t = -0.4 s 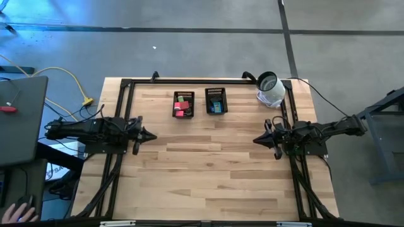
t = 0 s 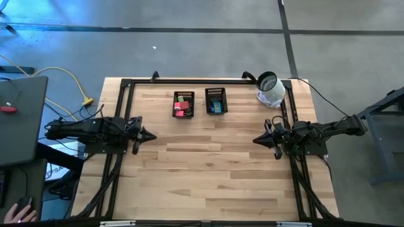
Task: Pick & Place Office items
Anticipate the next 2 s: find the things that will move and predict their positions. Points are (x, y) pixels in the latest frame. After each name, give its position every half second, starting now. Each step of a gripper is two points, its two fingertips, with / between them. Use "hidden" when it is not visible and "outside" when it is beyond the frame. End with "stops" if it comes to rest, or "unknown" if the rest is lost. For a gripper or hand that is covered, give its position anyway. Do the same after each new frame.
robot's left gripper: (155, 139)/(155, 139) (156, 134)/(156, 134) (156, 134)/(156, 134) (157, 128)/(157, 128) (157, 129)/(157, 129)

